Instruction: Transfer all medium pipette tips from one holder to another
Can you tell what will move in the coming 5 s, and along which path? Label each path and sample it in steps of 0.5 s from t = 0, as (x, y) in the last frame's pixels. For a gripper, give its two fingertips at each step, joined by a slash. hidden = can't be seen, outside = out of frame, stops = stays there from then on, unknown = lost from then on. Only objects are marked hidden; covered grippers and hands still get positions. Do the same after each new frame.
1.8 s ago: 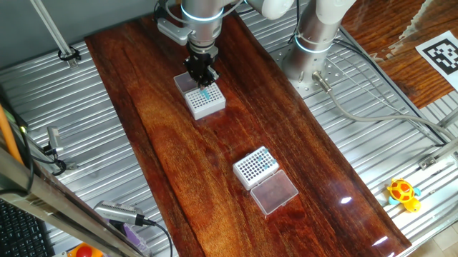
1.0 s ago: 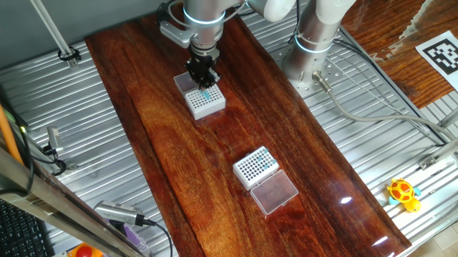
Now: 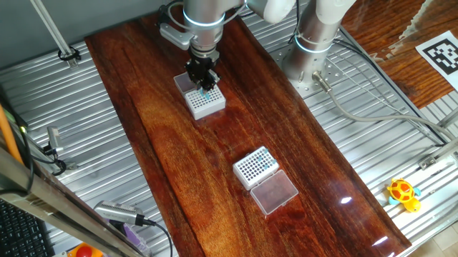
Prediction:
gripper: (204, 93)/(200, 90) (216, 111)/(212, 107) (232, 133)/(228, 129) (234, 135)/(229, 131) (234, 136)/(229, 132) (252, 151)/(247, 148) (257, 157)/(252, 153) (261, 157)/(256, 153) (264, 158)/(259, 154) stops

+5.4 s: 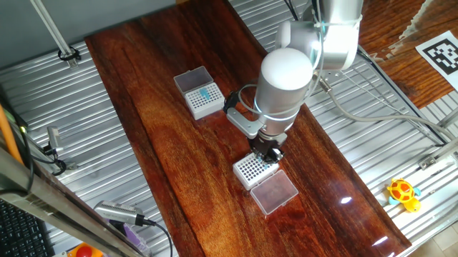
blue pipette tip: (259, 160) (259, 160) (259, 158) (259, 155) (257, 149) (248, 140) (236, 127) (236, 127) (232, 124) (216, 109) (202, 94)
gripper: (264, 161)/(259, 157) (261, 159)/(260, 158) (262, 158)/(261, 156) (262, 153)/(261, 152) (261, 146)/(259, 145) (249, 136)/(247, 135) (237, 123)/(236, 122) (237, 124)/(235, 123) (237, 123)/(236, 122) (219, 108)/(217, 107) (198, 91)/(196, 90)

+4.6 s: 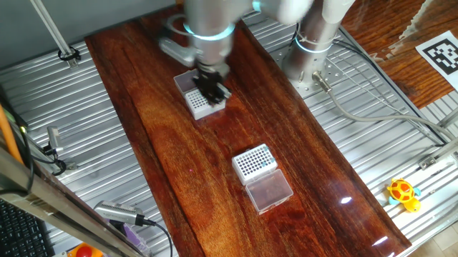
blue pipette tip: (213, 106) (200, 91) (200, 91) (201, 91) (200, 87) (200, 86) (202, 88) stops
gripper: (214, 105)/(212, 104) (198, 88)/(196, 87) (198, 86)/(196, 86) (200, 87)/(199, 86) (201, 84)/(200, 83) (202, 84)/(201, 83) (202, 85)/(201, 85) stops

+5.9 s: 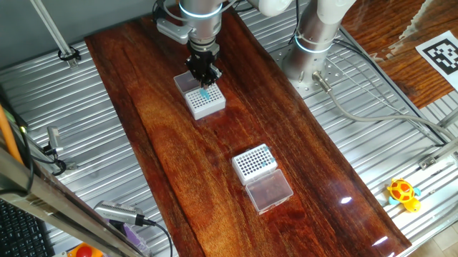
gripper: (205, 87)/(203, 86) (206, 86)/(205, 86) (205, 89)/(204, 88) (205, 89)/(204, 88) (205, 89)/(204, 89) (206, 88)/(205, 87) (206, 90)/(205, 89) (207, 90)/(205, 89) (210, 92)/(201, 87) (213, 107)/(203, 100) (228, 130)/(219, 122)

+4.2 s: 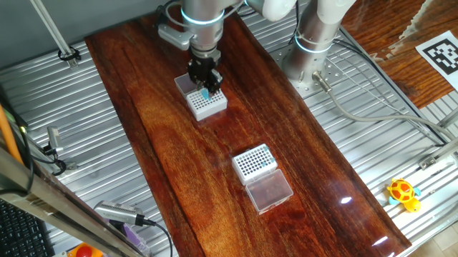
gripper: (210, 95)/(200, 90) (218, 116)/(209, 109) (236, 139)/(227, 131) (241, 139)/(231, 131) (239, 137)/(233, 133) (259, 144)/(249, 137) (271, 146)/(260, 139) (272, 148)/(263, 142) (270, 147)/(265, 143) (270, 149)/(265, 145) (267, 149)/(264, 147)

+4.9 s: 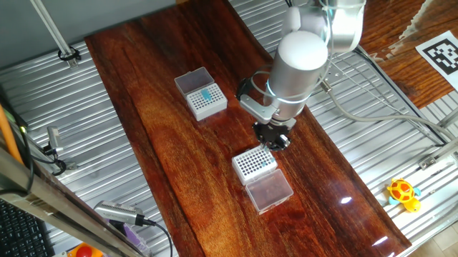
blue pipette tip: (264, 148) (261, 149) (263, 145) (262, 141) (258, 136) (256, 134) (245, 120) (235, 104) (226, 99) (210, 90) (199, 81)
gripper: (268, 149)/(264, 146) (265, 148)/(263, 147) (265, 143)/(264, 142) (265, 138)/(263, 136) (259, 131)/(257, 131) (259, 132)/(257, 131) (244, 115)/(243, 114) (234, 98)/(232, 98) (231, 96)/(230, 95) (207, 85)/(205, 85) (201, 81)/(200, 81)

